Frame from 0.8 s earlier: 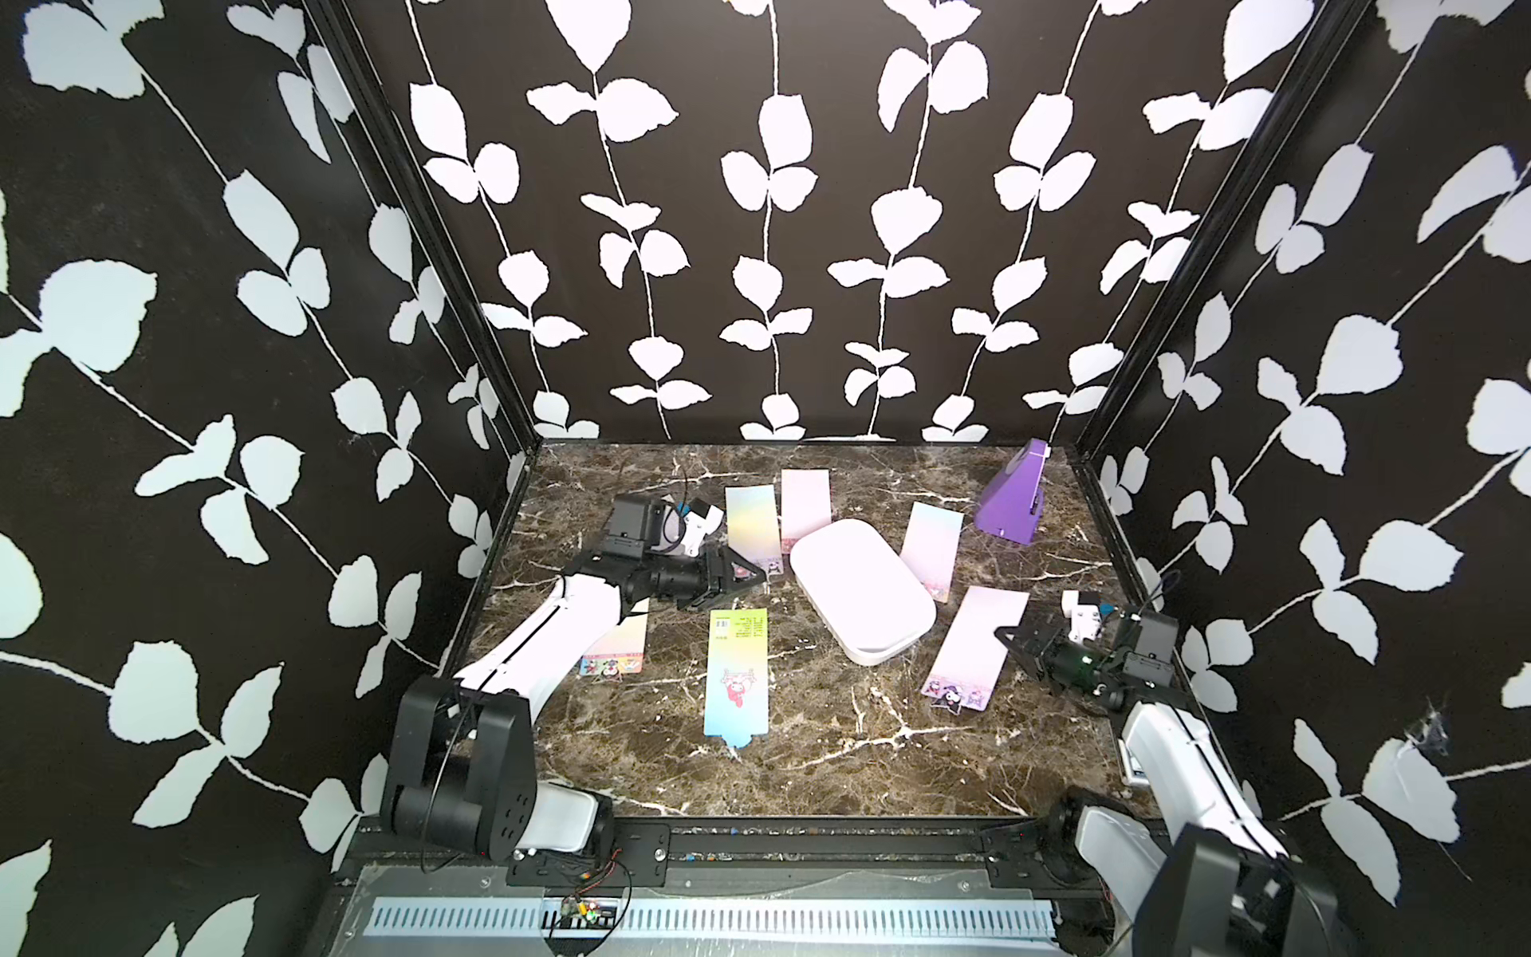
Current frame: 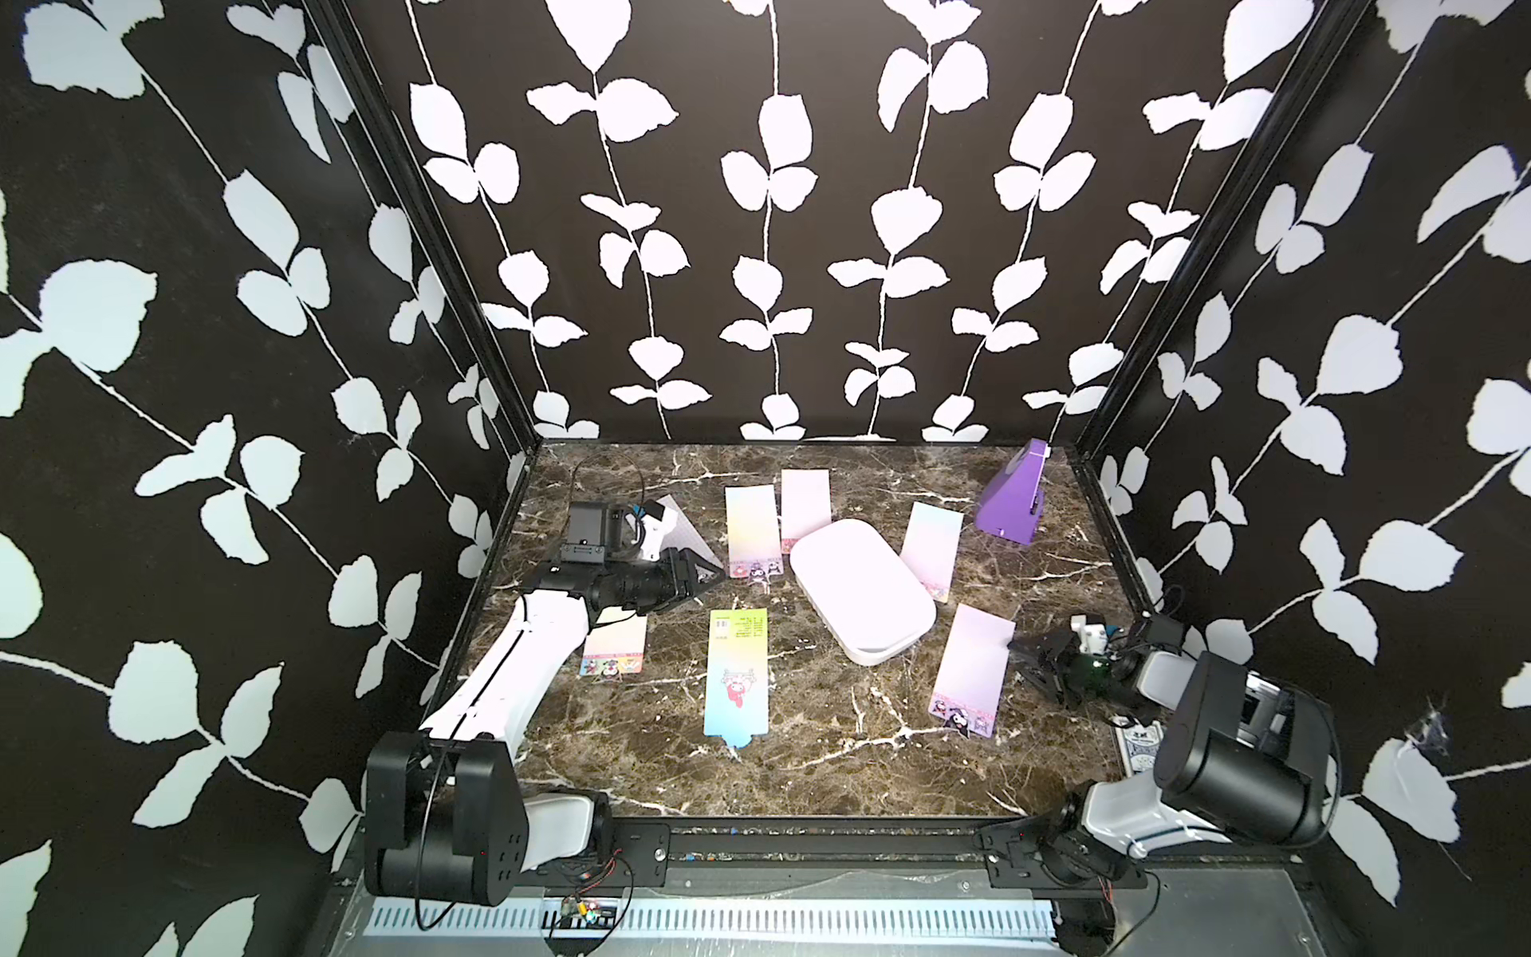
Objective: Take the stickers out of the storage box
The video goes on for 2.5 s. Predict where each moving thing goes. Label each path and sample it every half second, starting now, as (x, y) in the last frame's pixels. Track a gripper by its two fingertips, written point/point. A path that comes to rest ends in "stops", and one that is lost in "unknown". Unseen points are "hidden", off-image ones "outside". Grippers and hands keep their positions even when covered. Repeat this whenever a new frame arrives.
robot's left gripper: (704, 587)/(723, 576) (658, 572)/(690, 557) (558, 587)/(616, 562) (568, 594)/(627, 585) (592, 568)/(648, 570) (592, 568)/(649, 570)
robot's right gripper: (1009, 646)/(1017, 667) (1046, 583)/(1079, 609) (1063, 598)/(1115, 626) (1016, 597)/(1071, 608) (980, 578)/(1034, 578) (981, 575)/(1038, 574)

